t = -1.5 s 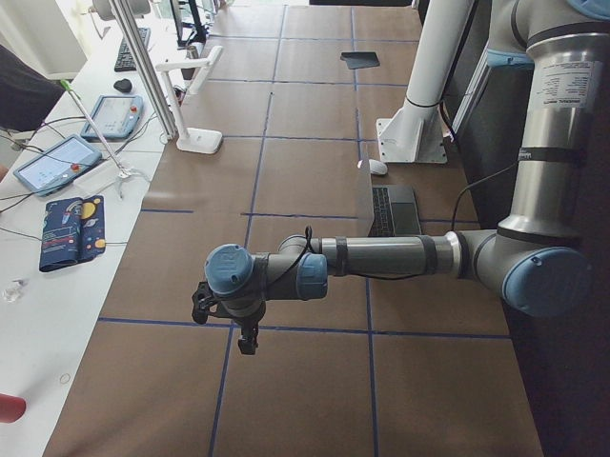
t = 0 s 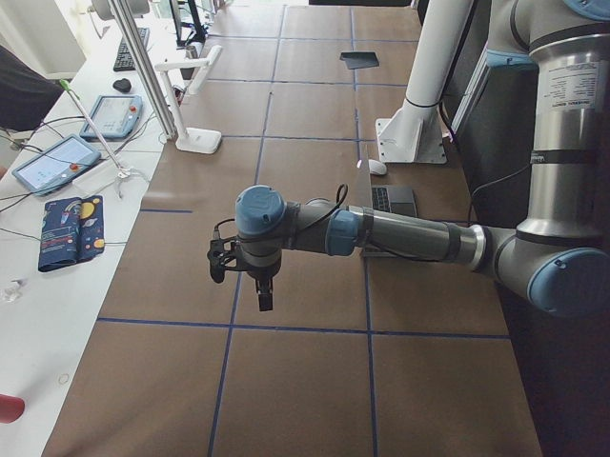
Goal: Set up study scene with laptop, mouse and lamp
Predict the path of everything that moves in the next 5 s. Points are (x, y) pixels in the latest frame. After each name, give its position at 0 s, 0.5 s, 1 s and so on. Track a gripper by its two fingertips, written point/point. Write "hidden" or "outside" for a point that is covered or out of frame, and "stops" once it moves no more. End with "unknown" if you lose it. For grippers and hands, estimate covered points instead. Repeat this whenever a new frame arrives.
robot's left gripper: (265, 305)/(263, 271) (302, 255)/(290, 225) (332, 200)/(311, 178) (348, 182)/(323, 167) (361, 179)/(334, 168) (373, 183)/(346, 175) (377, 186)/(349, 179) (384, 189)/(356, 183) (388, 190)/(362, 185) (379, 192)/(367, 189) (365, 190)/(363, 190)

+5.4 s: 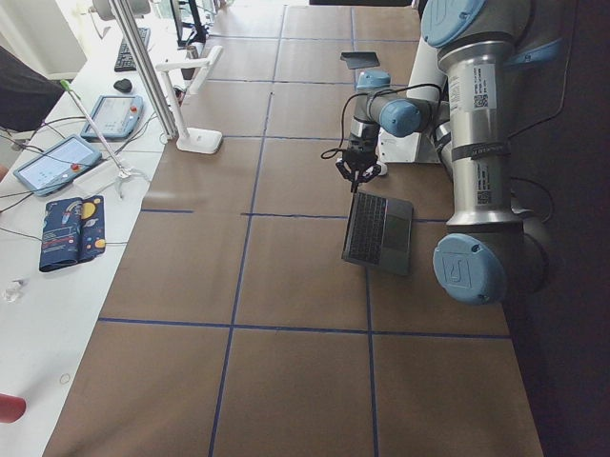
grey laptop: (372, 227) (339, 208) (306, 190) (282, 170) (276, 146) (278, 142) (280, 139) stops
robot's left gripper: (354, 192)/(352, 191) (318, 179)/(317, 178) (283, 159)/(281, 159) (263, 132)/(262, 132) (258, 112)/(256, 112) (265, 106)/(264, 105) (266, 105)/(264, 105) (265, 105)/(263, 105) (268, 105)/(261, 104) (280, 97)/(256, 90) (288, 106)/(267, 95)

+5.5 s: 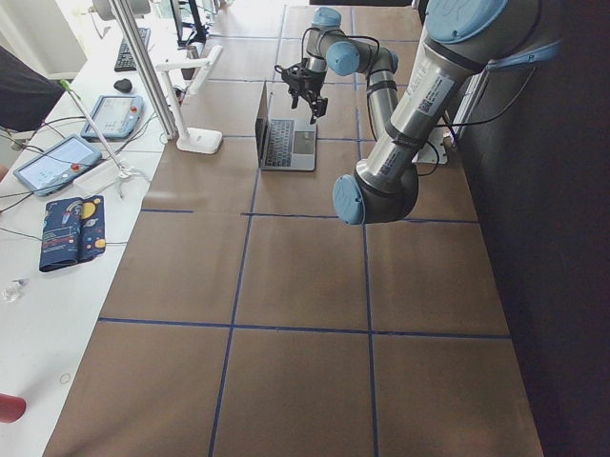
robot's left gripper: (312, 124)/(295, 110) (321, 134)/(307, 119) (326, 135)/(315, 120) (329, 136)/(321, 120) (333, 136)/(326, 120) stops
robot's right gripper: (305, 1)/outside (305, 9)/(306, 3) (308, 21)/(309, 15) (321, 27)/(321, 21) (333, 38)/(335, 31) (344, 49)/(345, 42) (351, 51)/(351, 44) (357, 55)/(357, 48) (360, 57)/(359, 50) (360, 58)/(360, 53) (360, 56)/(360, 56)

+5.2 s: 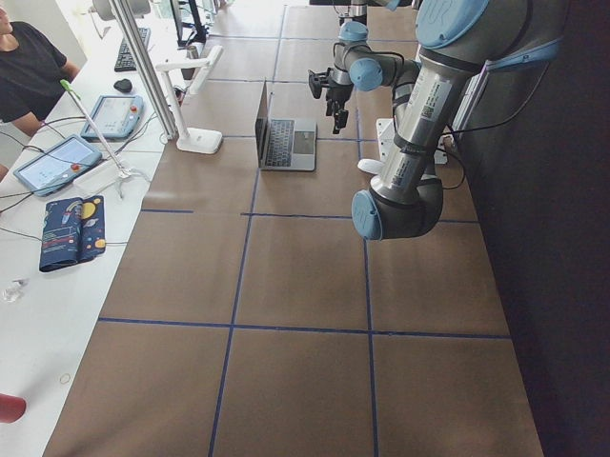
black mouse pad: hidden (347, 68) (334, 84) (310, 100) (299, 103) (294, 106) stops
robot's left gripper: (335, 134)/(329, 117) (335, 133)/(329, 117) (335, 134)/(328, 118) (335, 134)/(328, 118) (335, 134)/(328, 117) (335, 134)/(328, 117) (334, 143)/(331, 126) (348, 155)/(349, 137) (369, 161)/(371, 145) (370, 168)/(373, 152) (370, 170)/(372, 155)
robot's right gripper: (359, 55)/(359, 55) (347, 65)/(347, 65) (332, 83)/(332, 83) (311, 96)/(311, 95) (299, 100)/(299, 100) (296, 99)/(296, 97) (291, 89)/(293, 84) (288, 76)/(291, 68) (288, 56)/(289, 45) (285, 44)/(285, 33) (285, 43)/(284, 32)

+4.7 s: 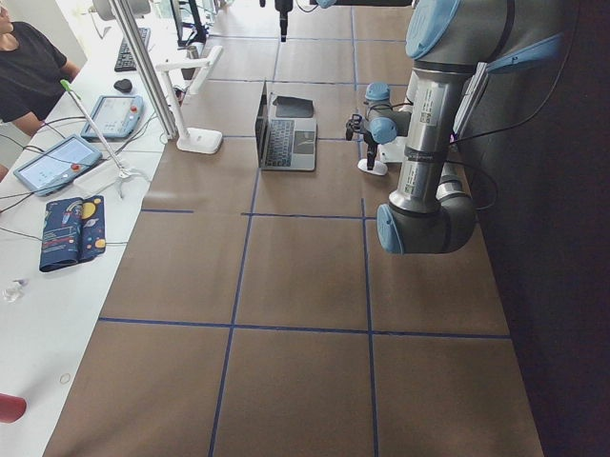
white computer mouse: (373, 167) (373, 167) (373, 167) (372, 166) (372, 165) (352, 155) (329, 136) (317, 120) (307, 108) (298, 97) (296, 101)
robot's left gripper: (370, 169)/(373, 153) (370, 171)/(372, 156) (369, 174)/(371, 158) (369, 175)/(371, 159) (368, 172)/(370, 161) (347, 164)/(349, 153) (326, 143)/(327, 133) (313, 115)/(313, 104) (300, 104)/(300, 94) (296, 103)/(295, 94) (295, 108)/(294, 98)
robot's right gripper: (285, 44)/(284, 33) (285, 43)/(284, 32) (285, 43)/(285, 32) (285, 43)/(284, 32) (285, 43)/(284, 32) (285, 41)/(285, 31) (286, 37)/(284, 26) (287, 25)/(284, 15) (287, 21)/(284, 12) stops

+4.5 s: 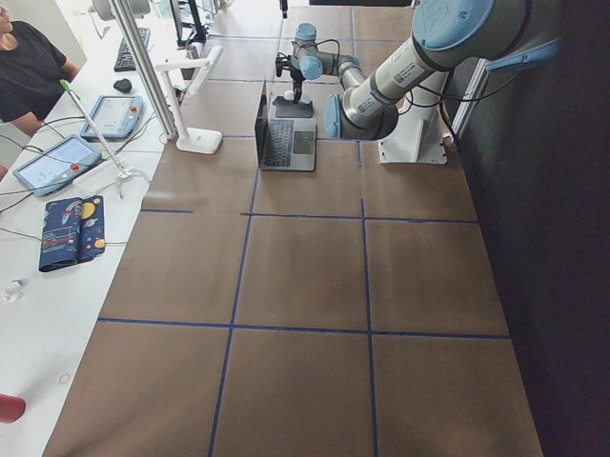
robot's left gripper: (296, 104)/(295, 94) (295, 108)/(294, 98) (295, 108)/(294, 97) (295, 106)/(294, 91) (303, 112)/(302, 96) (312, 128)/(312, 110) (298, 156)/(304, 137) (275, 194)/(283, 172) (249, 247)/(261, 223) (248, 320)/(261, 288) (261, 359)/(271, 324)
robot's right gripper: (287, 20)/(284, 11) (286, 20)/(284, 11) (286, 20)/(284, 11) (286, 19)/(283, 10) (285, 17)/(282, 8) (284, 13)/(282, 4) (290, 5)/outside (307, 3)/outside stops

